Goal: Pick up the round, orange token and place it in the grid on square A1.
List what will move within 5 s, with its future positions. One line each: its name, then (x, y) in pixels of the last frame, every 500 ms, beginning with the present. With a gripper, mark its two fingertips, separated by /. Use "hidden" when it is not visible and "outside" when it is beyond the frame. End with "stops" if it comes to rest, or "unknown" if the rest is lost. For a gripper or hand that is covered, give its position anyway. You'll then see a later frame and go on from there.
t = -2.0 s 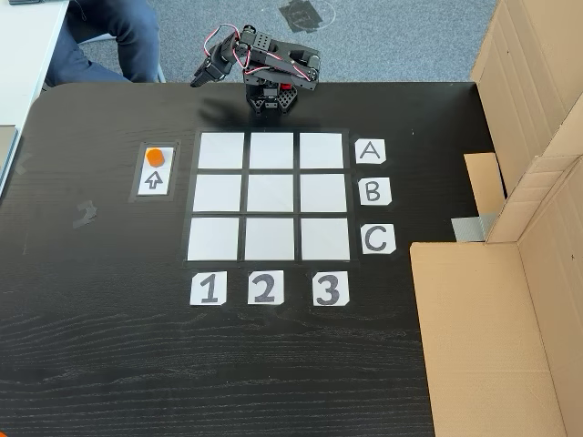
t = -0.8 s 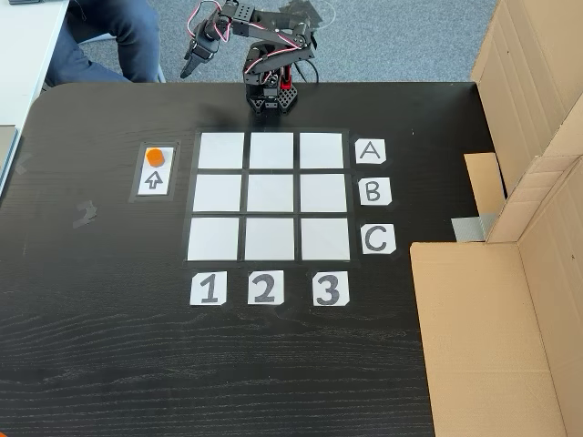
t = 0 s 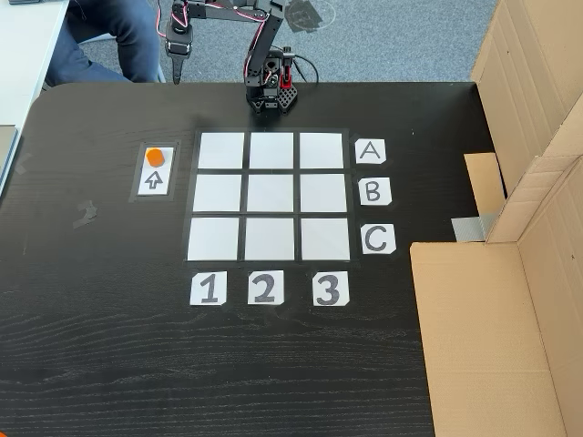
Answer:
round orange token: (155, 157) (155, 157) (155, 157) (155, 157) (155, 157) (155, 157) (154, 157) (153, 156) (150, 153) (144, 131) (160, 106)
gripper: (178, 73)/(179, 57) (164, 94)/(162, 77) (159, 123)/(151, 106) (162, 142)/(153, 126) (163, 150)/(154, 133) (161, 155)/(152, 138) (157, 158)/(149, 141) (157, 159)/(151, 146) (157, 159)/(152, 150) (142, 136)/(137, 127) (162, 106)/(157, 97)

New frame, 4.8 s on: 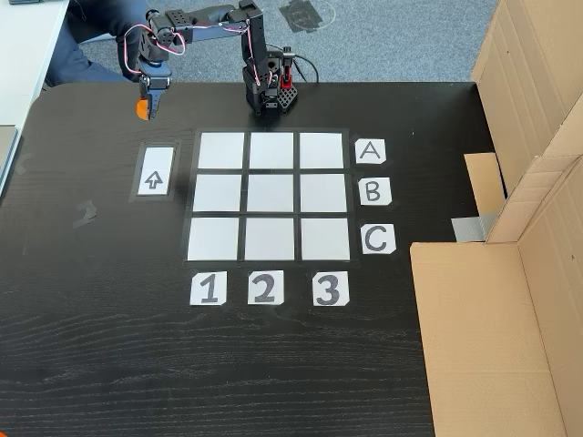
round orange token: (145, 109) (183, 100) (199, 109) (212, 119) (214, 134) (218, 140) stops
gripper: (149, 116)/(144, 106) (186, 104)/(181, 96) (212, 106)/(205, 98) (217, 121)/(208, 114) (218, 137)/(209, 131) (222, 143)/(212, 137) (224, 146)/(214, 140) (224, 147)/(210, 140) (221, 147)/(201, 136) (190, 140)/(170, 125) (166, 103)/(151, 84)

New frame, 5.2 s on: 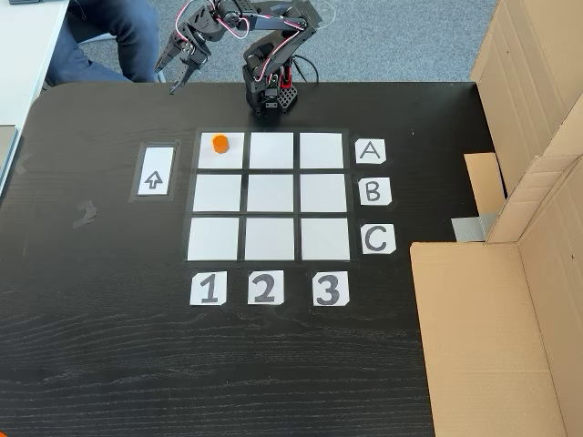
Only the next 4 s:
gripper: (162, 82)/(151, 62) (167, 51)/(167, 37) (187, 70)/(188, 64) (196, 83)/(197, 80) stops

